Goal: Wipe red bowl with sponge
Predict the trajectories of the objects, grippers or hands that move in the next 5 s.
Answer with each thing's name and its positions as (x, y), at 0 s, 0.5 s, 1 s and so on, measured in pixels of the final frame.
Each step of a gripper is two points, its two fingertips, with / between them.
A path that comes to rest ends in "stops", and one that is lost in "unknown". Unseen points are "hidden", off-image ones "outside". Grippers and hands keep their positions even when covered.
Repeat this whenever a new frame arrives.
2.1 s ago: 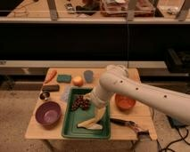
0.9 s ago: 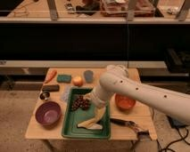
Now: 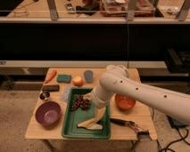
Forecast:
robot's right gripper: (96, 117)/(84, 98) (90, 110)/(81, 91) (80, 89)/(76, 71) (77, 84)/(75, 66) (76, 83)/(73, 65) (62, 77)/(60, 59) (55, 73)/(55, 56) (56, 72)/(57, 57) (57, 74)/(58, 59) (57, 76)/(58, 62) (61, 85)/(62, 73)

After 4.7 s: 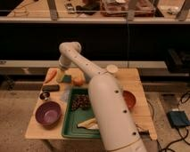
green sponge: (64, 78) (64, 78) (64, 78) (64, 78) (64, 78) (64, 79) (63, 79) (66, 76) (78, 74) (93, 76) (100, 79)
robot's right gripper: (59, 80)/(59, 66) (61, 86)/(63, 74) (63, 86)/(66, 73) (62, 85)/(65, 72) (63, 84)/(66, 72) (64, 84)/(67, 74) (65, 81)/(66, 78) (69, 75)/(69, 74) (82, 73)/(82, 72) (98, 75)/(98, 74) (109, 79)/(109, 79)

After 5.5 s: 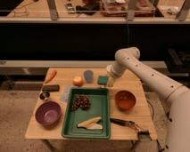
green sponge: (104, 80) (107, 79) (125, 80) (127, 84) (130, 88) (129, 90) (127, 92) (124, 91) (124, 96) (126, 99) (130, 96)
robot's right gripper: (109, 79)/(109, 78) (112, 79)/(112, 78) (130, 80)/(130, 79) (135, 86)/(136, 85) (135, 88)/(135, 87) (134, 90)/(134, 89) (131, 92)/(132, 91) (128, 91)/(129, 90) (125, 94)/(125, 93) (131, 99)/(131, 98) (137, 95)/(137, 94)

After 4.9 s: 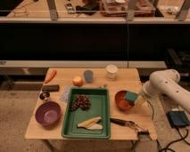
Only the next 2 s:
green sponge: (132, 97) (125, 93) (121, 93) (121, 98) (128, 95)
red bowl: (125, 100) (123, 100) (120, 99) stops
robot's right gripper: (137, 97)/(138, 96) (131, 91)/(131, 91) (125, 92)/(126, 91) (125, 97)/(125, 96) (135, 96)/(135, 95)

